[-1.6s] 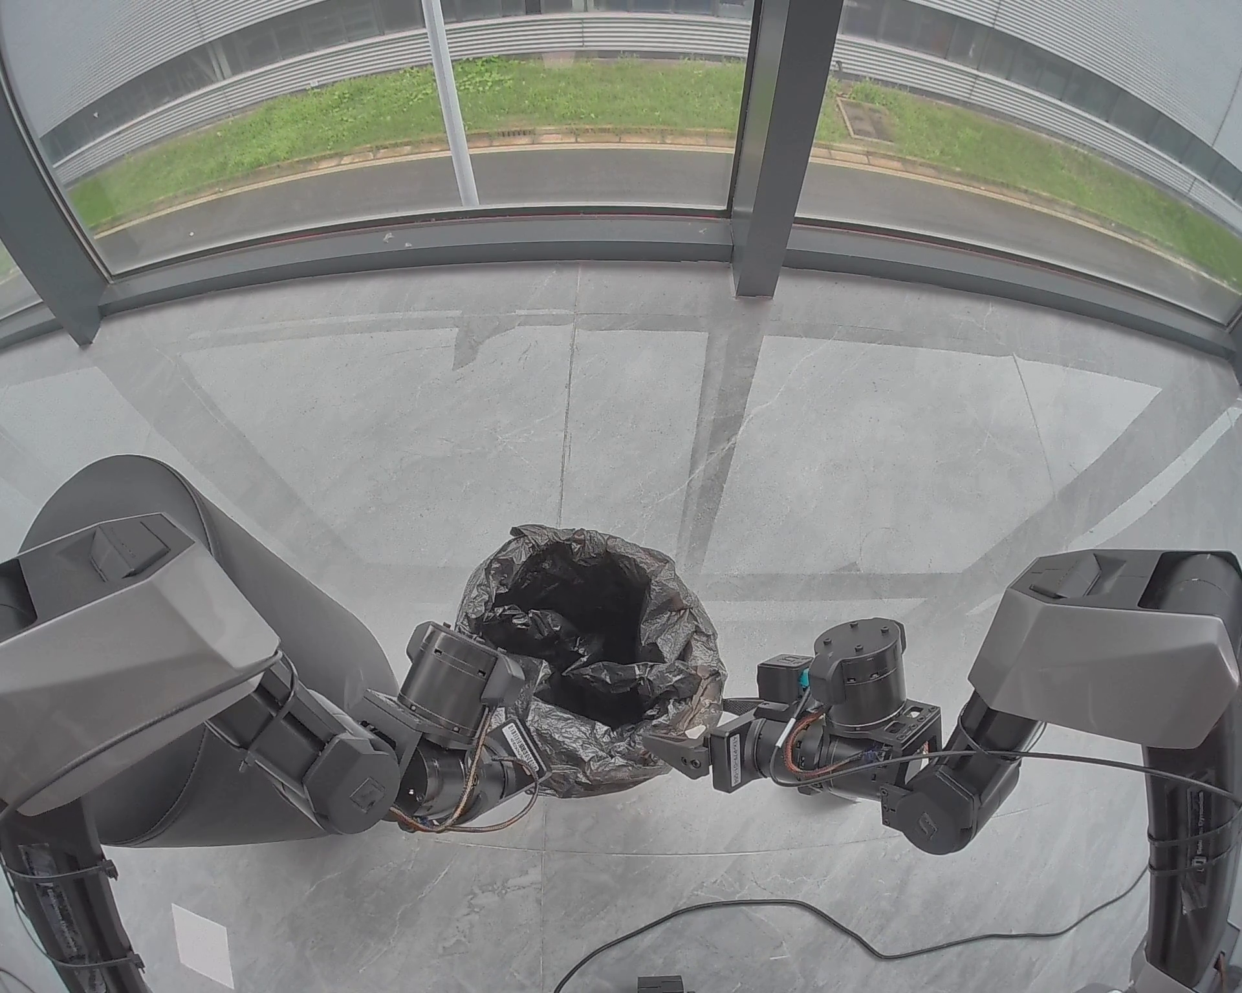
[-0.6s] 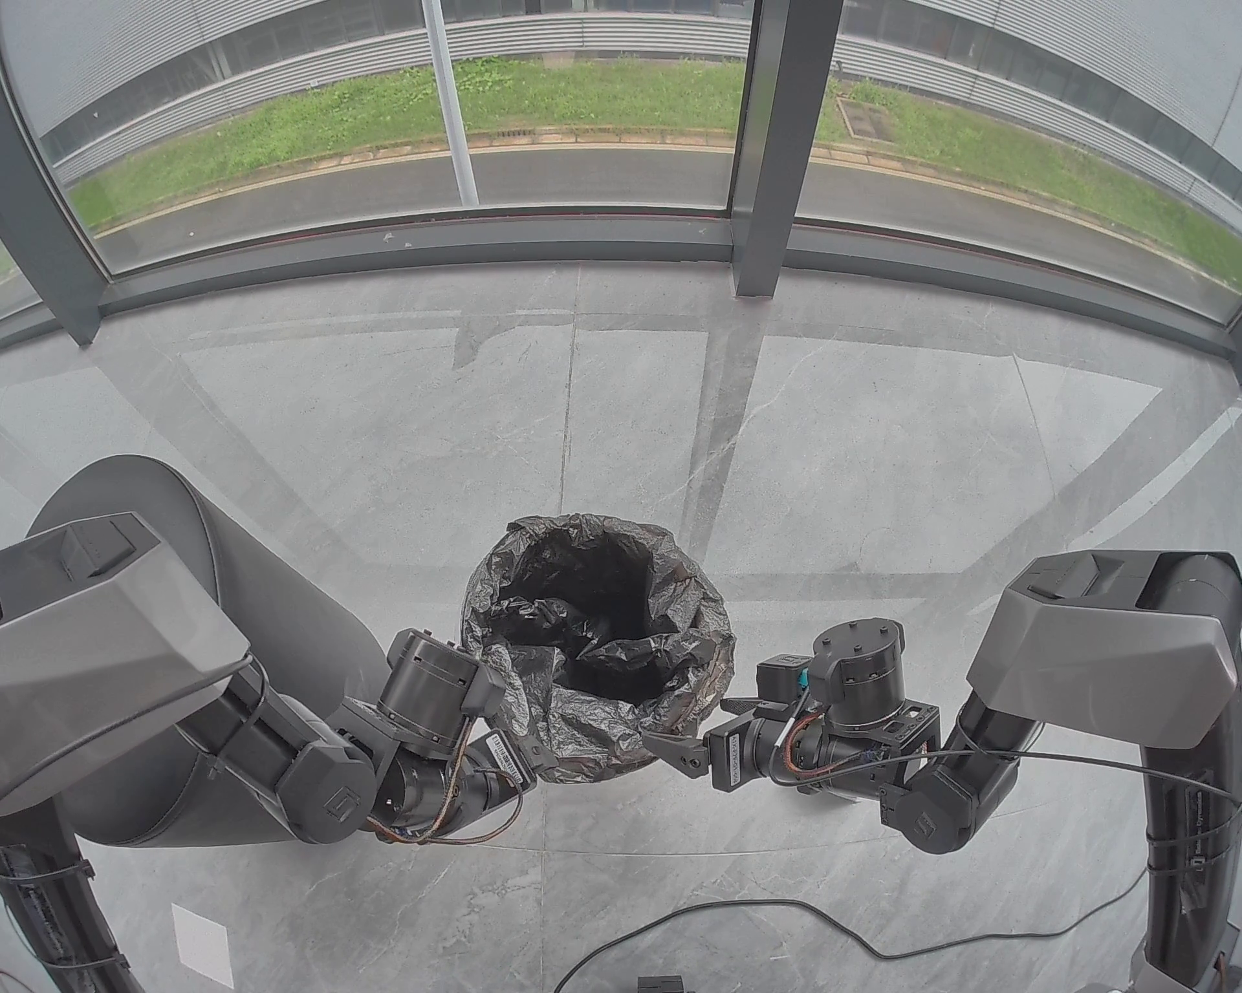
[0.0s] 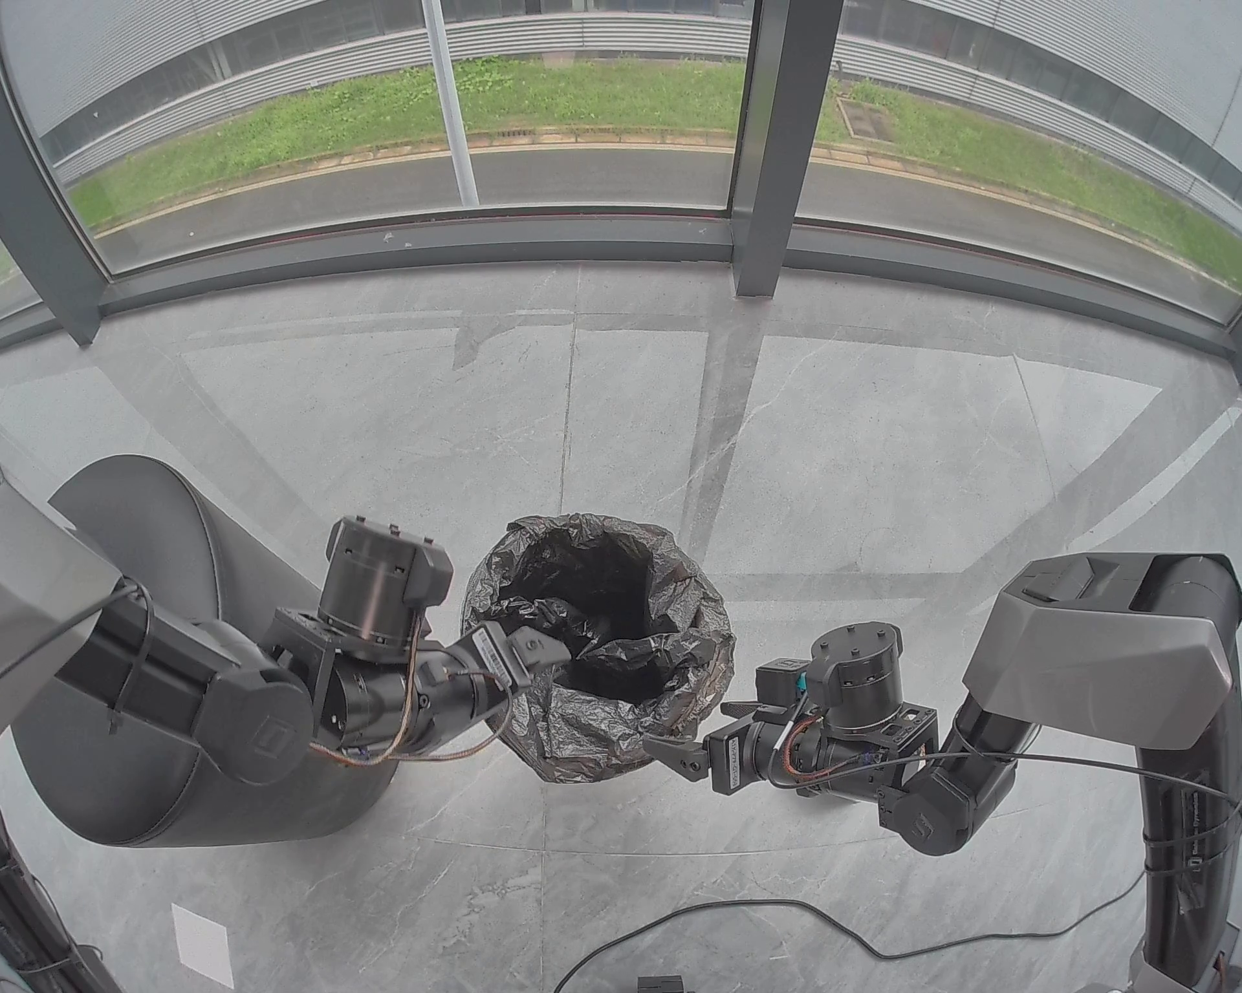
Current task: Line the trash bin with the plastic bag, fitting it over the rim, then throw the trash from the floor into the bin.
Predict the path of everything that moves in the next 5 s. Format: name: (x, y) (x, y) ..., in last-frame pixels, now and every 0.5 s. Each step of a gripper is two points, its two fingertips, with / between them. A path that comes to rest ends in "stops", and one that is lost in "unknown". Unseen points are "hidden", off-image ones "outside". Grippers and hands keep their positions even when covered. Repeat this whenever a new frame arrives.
robot's left gripper: (479, 714)/(566, 655) (519, 637)/(597, 572) (509, 619)/(580, 557) (508, 623)/(578, 562) (522, 641)/(589, 578) (522, 615)/(590, 545) (458, 594)/(548, 531) (438, 592)/(538, 538) (422, 590)/(519, 536) (418, 595)/(513, 542) (416, 593)/(510, 539)
robot's right gripper: (648, 741)/(723, 709) (649, 743)/(723, 711) (650, 747)/(724, 715) (649, 752)/(723, 720) (648, 753)/(723, 720) (648, 752)/(723, 720) (696, 642)/(780, 627) (790, 606)/(869, 627) (812, 633)/(886, 658) (800, 656)/(874, 679) (809, 694)/(885, 714)

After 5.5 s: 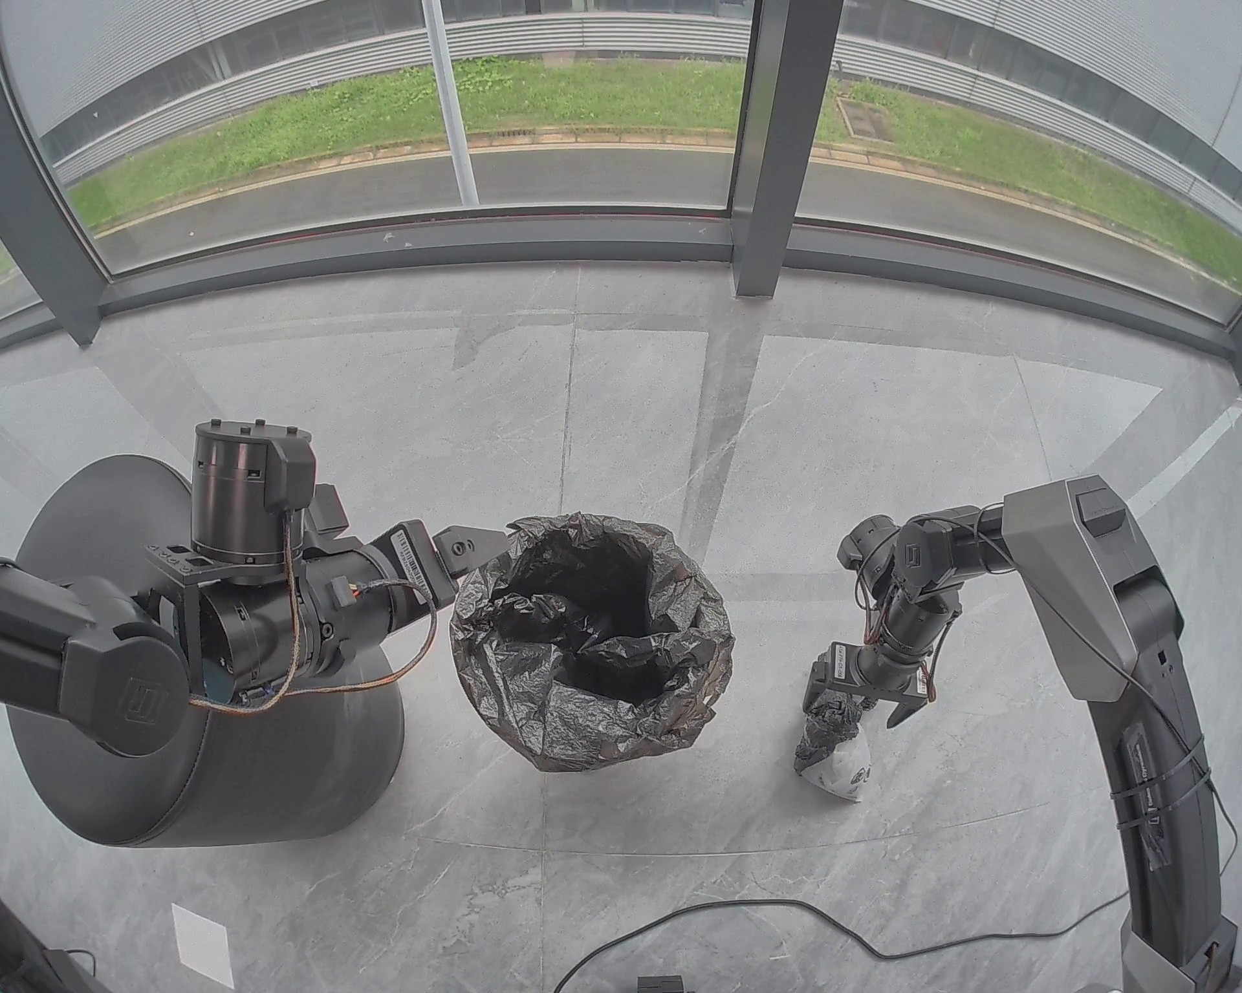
black plastic bag: (594, 642) (594, 642) (594, 642) (594, 642) (594, 642) (594, 642) (594, 642) (594, 642) (596, 649) (604, 663) (609, 669)
round trash bin: (594, 646) (594, 646) (594, 646) (594, 646) (594, 646) (594, 646) (594, 646) (594, 646) (596, 653) (604, 667) (609, 673)
crumpled grey and white plastic wrapper: (834, 733) (834, 733) (834, 733) (838, 733) (829, 695) (818, 648) (807, 601) (701, 635) (627, 662) (612, 680) (609, 693)
robot's left gripper: (413, 596)/(506, 543) (416, 605)/(509, 554) (420, 600)/(510, 549) (420, 608)/(510, 558) (421, 611)/(510, 562) (422, 612)/(511, 563) (422, 611)/(511, 562) (417, 598)/(505, 547) (375, 563)/(459, 512) (374, 573)/(458, 524) (382, 581)/(467, 533)
robot's right gripper: (810, 710)/(888, 723) (809, 717)/(887, 728) (794, 694)/(865, 707) (804, 747)/(875, 751) (836, 767)/(852, 768) (858, 761)/(867, 762) (809, 650)/(819, 650) (678, 679)/(691, 678) (617, 703)/(628, 702) (567, 698)/(664, 686) (529, 695)/(634, 677)

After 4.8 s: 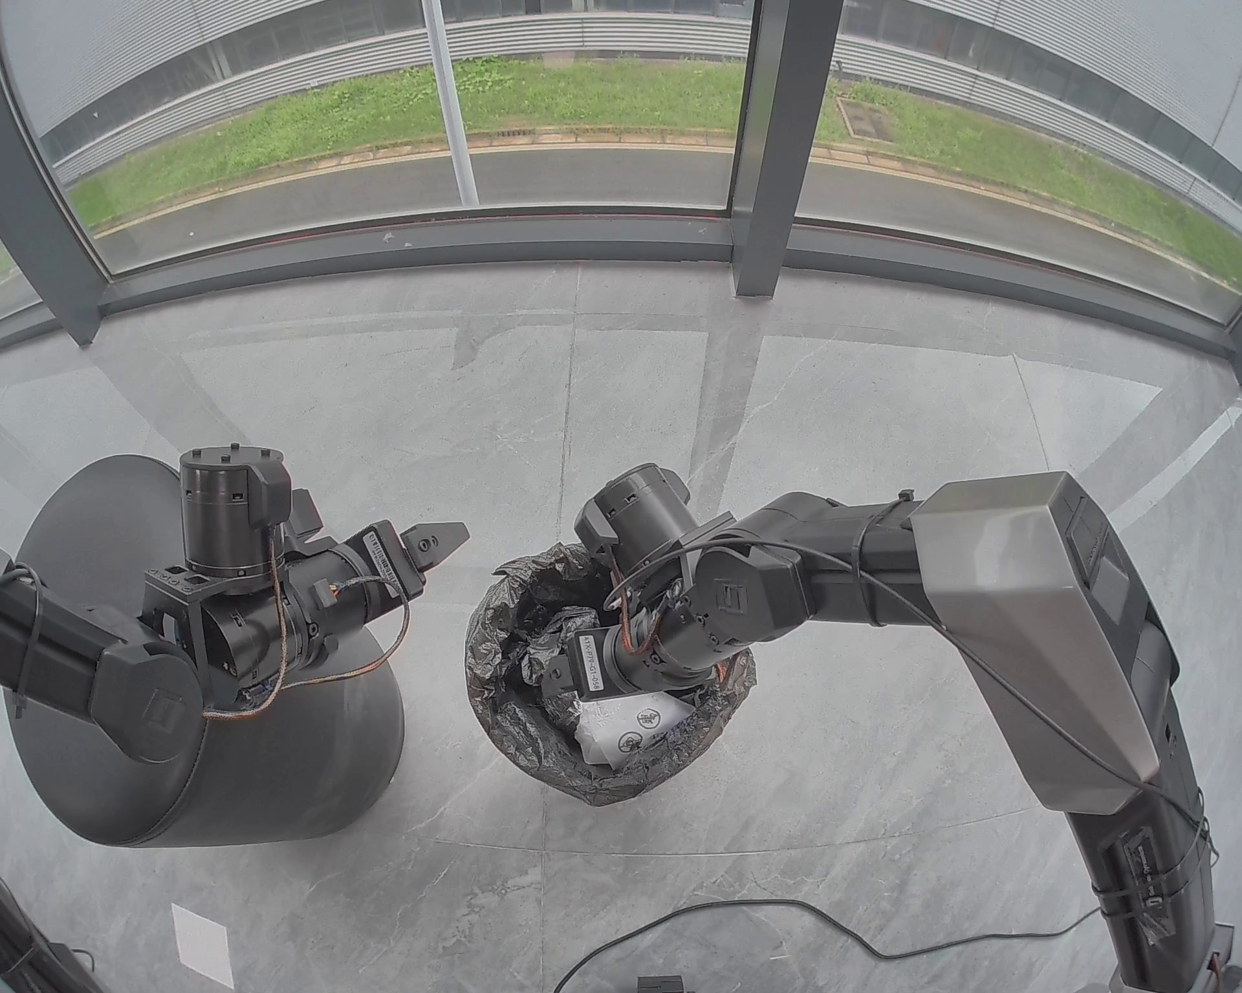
robot's left gripper: (380, 579)/(465, 532) (384, 584)/(469, 537) (390, 594)/(475, 548) (400, 602)/(487, 559) (400, 599)/(488, 556) (402, 598)/(490, 554) (405, 599)/(494, 555) (391, 602)/(483, 568) (241, 689)/(342, 682) (89, 778)/(176, 787) (18, 851)/(96, 861)
robot's right gripper: (550, 690)/(651, 677) (500, 720)/(605, 701) (553, 733)/(645, 724) (549, 709)/(644, 700) (534, 729)/(652, 695) (811, 851)/(948, 778) (830, 727)/(956, 685) (899, 658)/(995, 645) (1115, 706)/(1183, 696) (1199, 769)/outside (1219, 791)/outside

